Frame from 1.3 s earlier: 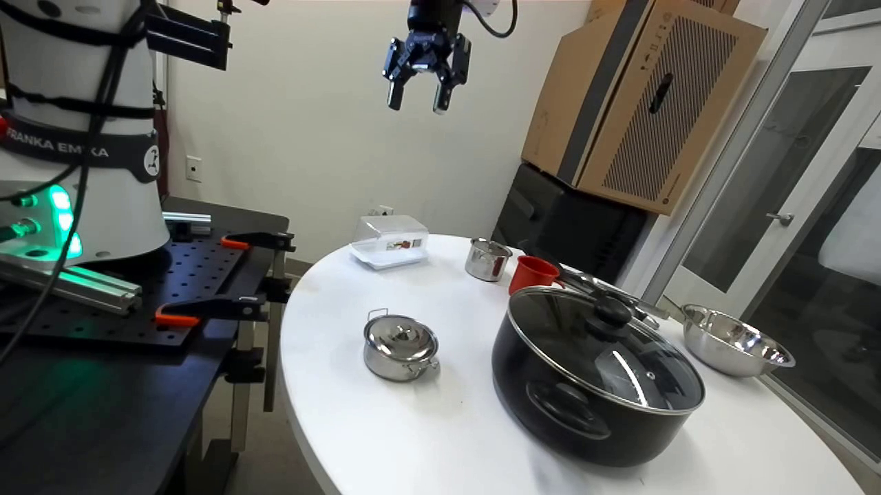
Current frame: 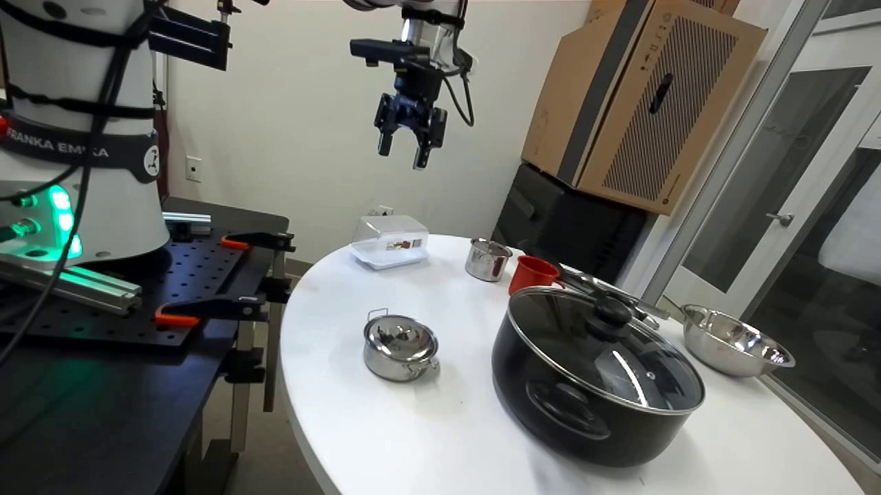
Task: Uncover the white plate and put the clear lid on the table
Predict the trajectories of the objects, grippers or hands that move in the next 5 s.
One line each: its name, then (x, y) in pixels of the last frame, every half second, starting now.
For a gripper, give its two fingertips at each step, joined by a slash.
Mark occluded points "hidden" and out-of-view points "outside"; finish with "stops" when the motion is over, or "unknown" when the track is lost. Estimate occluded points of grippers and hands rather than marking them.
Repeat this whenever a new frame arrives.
gripper: (419, 170)/(386, 157) (412, 198)/(385, 179) (409, 210)/(376, 190) (413, 210)/(382, 192) (410, 220)/(381, 202) (412, 227)/(383, 208) (413, 229)/(384, 211) stops

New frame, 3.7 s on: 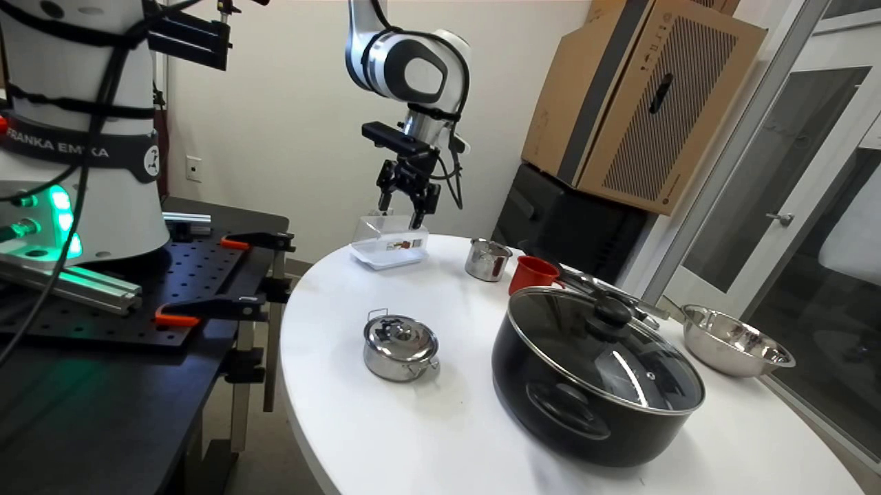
clear plastic lid: (392, 239) (392, 239) (392, 239) (392, 240) (391, 241) (393, 239) (404, 228) (423, 224) (423, 246) (417, 264) (415, 273)
gripper: (413, 229)/(385, 212) (411, 231)/(384, 213) (410, 231)/(384, 214) (409, 234)/(384, 217) (407, 236)/(382, 219) (405, 238)/(382, 222) (416, 220)/(393, 206) (440, 218)/(416, 204) (439, 244)/(415, 227) (435, 263)/(407, 247) (432, 271)/(403, 256)

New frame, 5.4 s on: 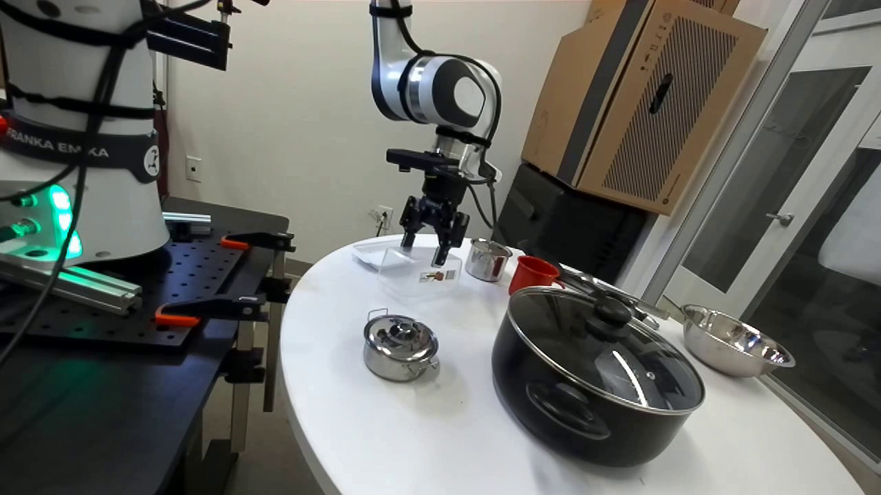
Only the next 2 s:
gripper: (436, 267)/(408, 254) (436, 268)/(405, 254) (441, 265)/(410, 251) (453, 224)/(421, 213) (452, 185)/(419, 177)

